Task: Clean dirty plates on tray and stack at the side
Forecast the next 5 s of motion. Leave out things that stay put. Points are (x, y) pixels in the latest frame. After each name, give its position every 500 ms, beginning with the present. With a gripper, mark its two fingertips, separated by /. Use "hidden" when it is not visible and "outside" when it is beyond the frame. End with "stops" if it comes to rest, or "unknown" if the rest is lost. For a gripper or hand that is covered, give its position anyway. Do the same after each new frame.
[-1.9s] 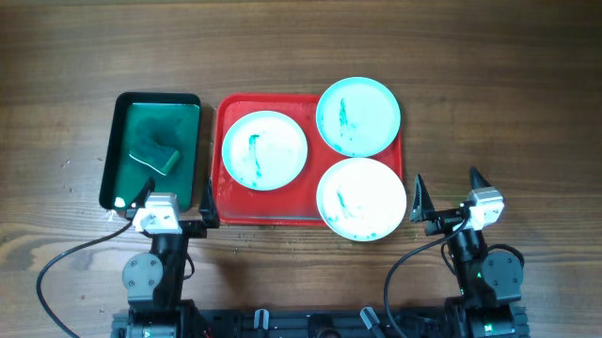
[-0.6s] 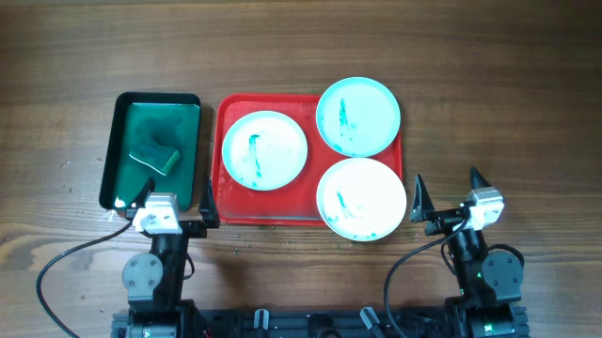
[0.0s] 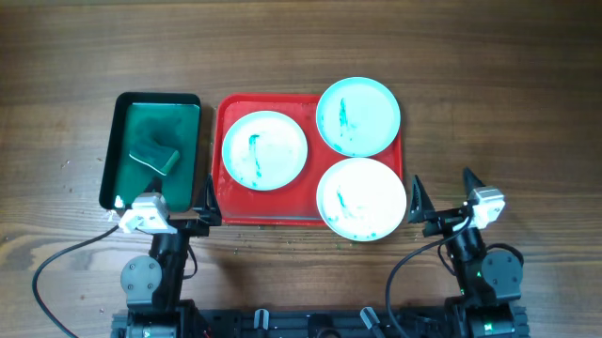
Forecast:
green sponge: (154, 155) hidden hidden hidden (154, 155) (156, 155) (158, 156) (162, 160) (206, 153) (245, 152) (264, 160)
robot's left gripper: (160, 177)/(205, 174) (169, 147)/(211, 139) (183, 144)/(222, 132) (159, 141)/(200, 115) (153, 161)/(182, 135) (158, 162)/(173, 146) (150, 150)/(158, 141) (158, 155)/(158, 155) (191, 122)/(191, 122) (250, 150)/(250, 150) (264, 164)/(264, 164)
robot's right gripper: (416, 176)/(463, 169) (392, 179)/(431, 164) (331, 114)/(366, 95) (295, 119)/(319, 114) (303, 140)/(315, 139) (300, 146)/(300, 146) stops

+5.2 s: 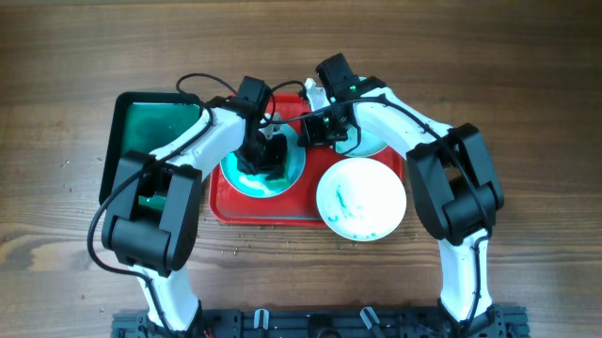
green sponge: (272, 162) (280, 144) (235, 160) (266, 137) (202, 131) (171, 139) (203, 134) (229, 130) stops
light blue plate: (262, 160) (259, 151) (258, 161) (255, 146) (241, 151) (292, 115) (335, 97) (383, 92) (444, 141) stops
white plate: (361, 199) (361, 199) (361, 199) (361, 199) (361, 199) (361, 199) (361, 199) (361, 199) (361, 199) (361, 199) (331, 185)
robot's left gripper: (282, 169)/(282, 169) (285, 147)/(285, 147) (237, 167)/(237, 167) (267, 139)/(267, 139) (197, 118)/(197, 118) (165, 129)/(165, 129) (170, 130)/(170, 130) (230, 119)/(230, 119) (229, 115)/(229, 115) (226, 116)/(226, 116) (224, 115)/(224, 115)
robot's right gripper: (300, 143)/(300, 143) (298, 143)/(298, 143) (295, 144)/(296, 144) (296, 142)/(297, 142) (282, 148)/(283, 148) (331, 102)/(331, 101) (314, 99)/(314, 98) (473, 87)/(473, 87) (466, 159)/(484, 173) (402, 191)/(417, 194) (403, 204)/(403, 204)

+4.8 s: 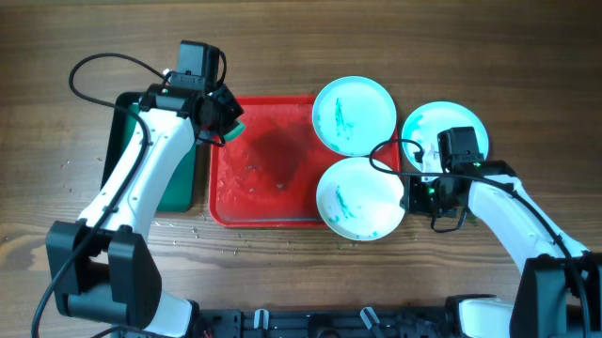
green sponge: (230, 127) (229, 125) (229, 123) (234, 151) (257, 154) (266, 157) (263, 159) (247, 155) (217, 138) (206, 131) (212, 134)
white plate: (361, 199) (285, 163) (259, 172) (261, 158) (263, 155) (262, 154) (261, 153) (260, 152) (265, 157) (287, 140) (333, 124)
robot's left gripper: (225, 116)/(226, 116) (224, 112)/(224, 112) (223, 111)/(223, 111) (223, 137)/(223, 137) (267, 154)/(267, 154) (238, 168)/(238, 168) (239, 160)/(239, 160) (263, 144)/(264, 144) (201, 108)/(202, 108) (206, 123)/(206, 123) (206, 122)/(206, 122)
robot's right gripper: (404, 204)/(408, 205) (333, 156)/(333, 156) (286, 148)/(299, 144) (304, 156)/(305, 156) (302, 153)/(302, 153) (300, 153)/(300, 153) (299, 152)/(299, 152) (299, 152)/(299, 152) (298, 154)/(298, 154) (322, 121)/(322, 121) (322, 119)/(322, 119)

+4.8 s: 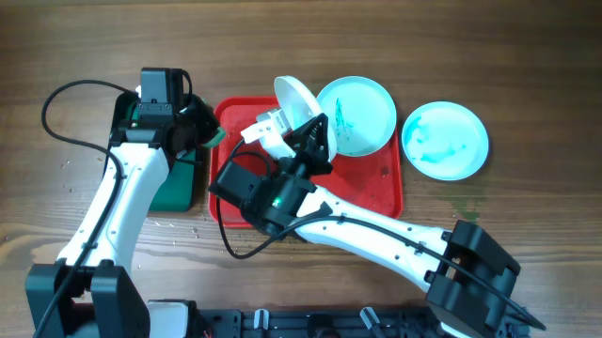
green sponge: (212, 134) (213, 134) (214, 133) (219, 136) (227, 145) (229, 146) (229, 146) (229, 146) (229, 145) (229, 145) (234, 148)
white plate: (305, 119) (375, 130) (446, 141) stops
light blue plate: (355, 116) (355, 116) (355, 116) (355, 116) (353, 114) (350, 114) (346, 124) (344, 134) (344, 142) (331, 143) (280, 148)
robot's left gripper: (206, 122)/(206, 122) (207, 122)/(207, 122) (207, 122)/(207, 122) (213, 123)/(213, 123) (223, 136)/(223, 136) stops
robot's right gripper: (324, 115)/(324, 115) (406, 84)/(406, 85) (483, 142)/(498, 152) (382, 124)/(398, 127) (380, 151)/(385, 151) (347, 114)/(368, 110) (372, 102)/(388, 96) (342, 158)/(356, 149) (378, 114)/(392, 107) (370, 134)/(371, 133) (307, 152)/(307, 152)

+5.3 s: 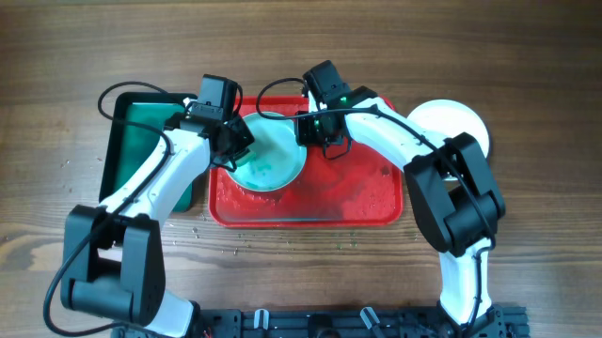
green sponge: (241, 152) (254, 152) (249, 146) (263, 137) (260, 140) (217, 139) (188, 138) (188, 137) (189, 136) (182, 144) (170, 156)
light blue plate: (264, 151) (261, 145) (262, 142) (261, 151) (259, 152) (280, 153) (322, 120) (350, 91) (447, 103) (442, 138) (442, 138)
robot's left gripper: (237, 143)/(237, 142) (263, 151)/(263, 151) (244, 139)/(244, 139) (257, 135)/(257, 135) (295, 161)/(295, 161) (202, 124)/(202, 124) (183, 128)/(183, 128) (183, 126)/(183, 126) (185, 124)/(185, 124) (168, 138)/(168, 138) (140, 178)/(174, 151)
robot's right gripper: (301, 138)/(303, 139) (301, 142)/(301, 142) (301, 142)/(301, 142) (299, 151)/(300, 151) (298, 151)/(298, 151) (298, 154)/(298, 154) (398, 104)/(399, 104) (359, 97)/(359, 97) (505, 136)/(505, 136) (439, 105)/(462, 114) (375, 117)/(399, 118)

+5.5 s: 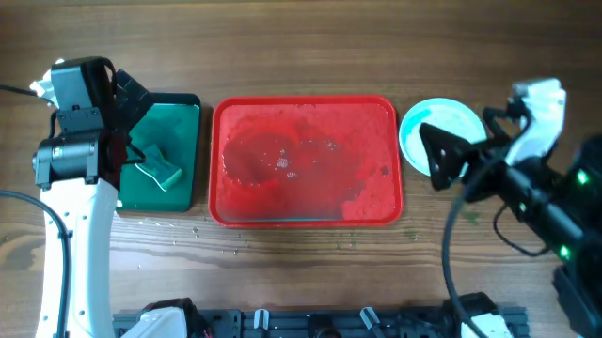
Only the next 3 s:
robot's left gripper: (91, 127)/(130, 88) (92, 127)/(130, 88) (92, 127)/(130, 88) (92, 127)/(130, 88) (132, 168)/(177, 156) (148, 184)/(191, 173) (148, 184)/(191, 173)
robot's right gripper: (422, 125)/(481, 110) (426, 139)/(484, 129) (413, 176)/(459, 170) stops

